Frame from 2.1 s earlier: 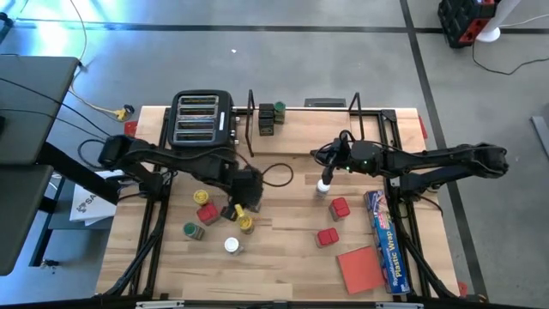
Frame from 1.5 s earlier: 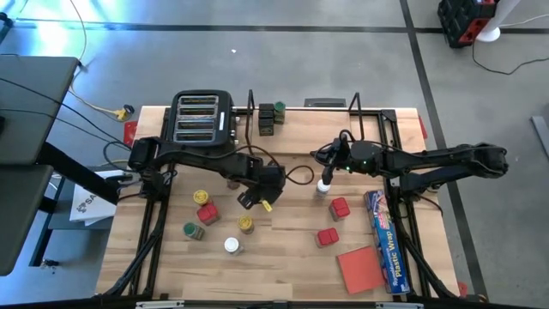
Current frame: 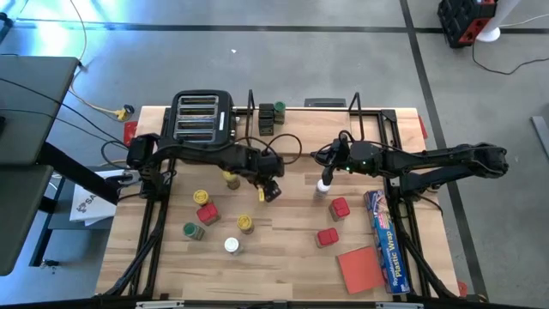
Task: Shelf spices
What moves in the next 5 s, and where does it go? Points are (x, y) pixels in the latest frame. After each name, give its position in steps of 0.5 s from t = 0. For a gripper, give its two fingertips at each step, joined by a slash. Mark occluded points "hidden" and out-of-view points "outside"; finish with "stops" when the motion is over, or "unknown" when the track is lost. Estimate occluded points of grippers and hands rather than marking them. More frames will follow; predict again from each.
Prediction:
robot's left gripper: (263, 174)/(272, 186) (273, 172)/(276, 182) (284, 133)/(282, 143) (285, 126)/(280, 138) (282, 118)/(278, 130) (285, 136)/(284, 144) (287, 136)/(287, 137) (284, 129)/(284, 130) (285, 127)/(285, 127) (288, 128)/(288, 128) (246, 164)/(246, 164)

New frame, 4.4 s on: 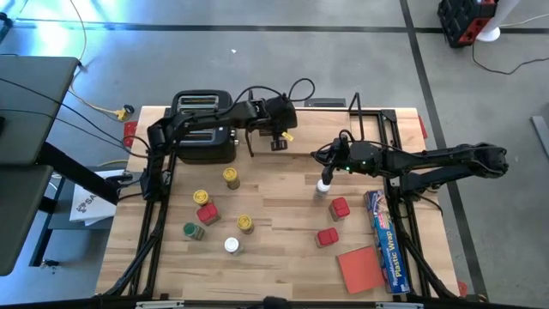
robot's left gripper: (287, 126)/(287, 127) (262, 155)/(262, 155) (209, 204)/(215, 208) (177, 224)/(196, 229) (183, 224)/(198, 227) (182, 231)/(195, 235) (177, 238)/(192, 243) (177, 236)/(191, 240) (178, 236)/(190, 240) (182, 222)/(192, 228) (220, 184)/(227, 192)

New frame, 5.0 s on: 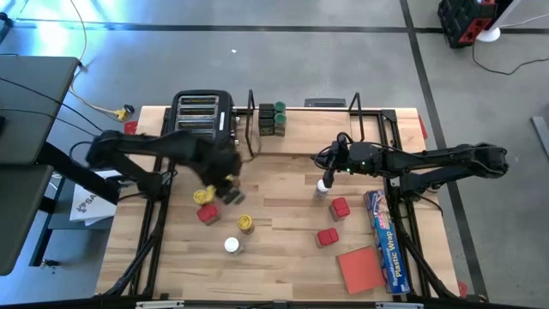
green-lidded spice jar: hidden hidden hidden hidden (276, 170) (276, 170) (276, 169) (278, 152) (279, 141) stops
robot's left gripper: (220, 184)/(227, 192) (262, 161)/(264, 171) (270, 159)/(271, 171) (267, 153)/(268, 168) (235, 144)/(243, 160) (223, 152)/(233, 166) stops
robot's right gripper: (310, 157)/(310, 157) (310, 157)/(310, 157) (311, 158)/(311, 158) (307, 165)/(307, 164) (284, 176)/(286, 161) (270, 175)/(273, 158) (271, 172)/(273, 161) (270, 151)/(272, 141) (273, 142)/(276, 132) (272, 140)/(274, 129) (272, 138)/(275, 127)

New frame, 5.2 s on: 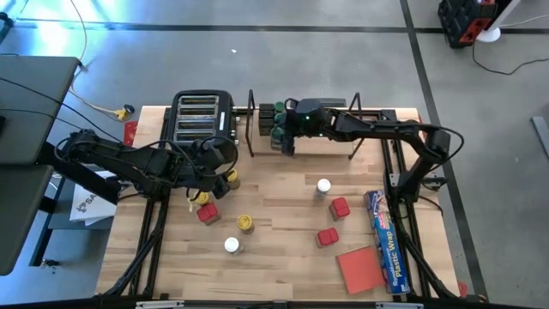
robot's left gripper: (225, 155)/(234, 170) (225, 155)/(234, 170) (225, 155)/(234, 170) (225, 155)/(234, 170) (225, 155)/(234, 170) (225, 155)/(234, 170) (222, 166)/(232, 181) (224, 177)/(234, 191) (228, 169)/(238, 183) stops
robot's right gripper: (269, 135)/(271, 123) (275, 131)/(275, 130) (274, 134)/(274, 134) (275, 132)/(275, 132) (277, 131)/(277, 131) (276, 142)/(276, 141) (275, 201)/(275, 201) (299, 195)/(298, 191) (340, 192)/(330, 180) (331, 190)/(317, 182) (329, 192)/(316, 186)

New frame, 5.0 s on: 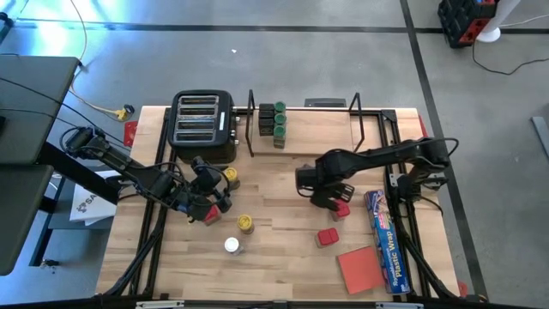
white-lidded spice jar: hidden hidden (304, 187) (301, 189) (294, 197) (285, 205) (282, 210) (286, 209) (287, 201) (286, 193) (285, 184)
robot's right gripper: (329, 192)/(316, 186) (317, 192)/(311, 183) (308, 194)/(304, 184) (306, 197)/(300, 183) (316, 198)/(310, 183) (310, 218)/(302, 203) (285, 220)/(277, 205) (274, 222)/(267, 208) (267, 202)/(266, 192) (283, 181)/(288, 172) (279, 179)/(284, 169)

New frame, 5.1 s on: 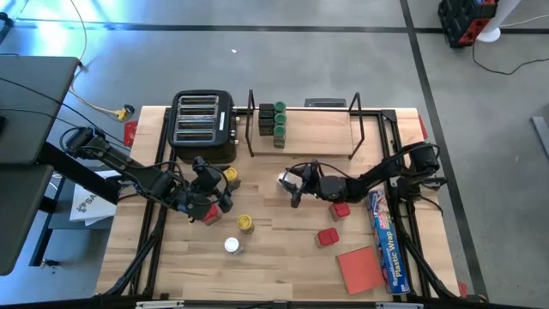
white-lidded spice jar: (285, 182) (279, 184) (278, 184) (281, 175) (291, 150) (301, 125) (293, 112) stops
robot's left gripper: (231, 166)/(241, 180) (231, 167)/(241, 182) (231, 168)/(241, 182) (231, 168)/(241, 182) (231, 168)/(241, 182) (231, 168)/(241, 182) (231, 168)/(241, 182) (231, 168)/(241, 183) (232, 168)/(241, 183) (232, 168)/(241, 183) (232, 184)/(239, 200)
robot's right gripper: (279, 179)/(284, 169) (277, 190)/(280, 177) (275, 187)/(275, 172) (274, 186)/(275, 173) (279, 180)/(280, 169) (297, 126)/(298, 116) (290, 111)/(291, 102) (291, 112)/(292, 103) (290, 112)/(291, 101) (288, 108)/(288, 95) (282, 161)/(277, 145)

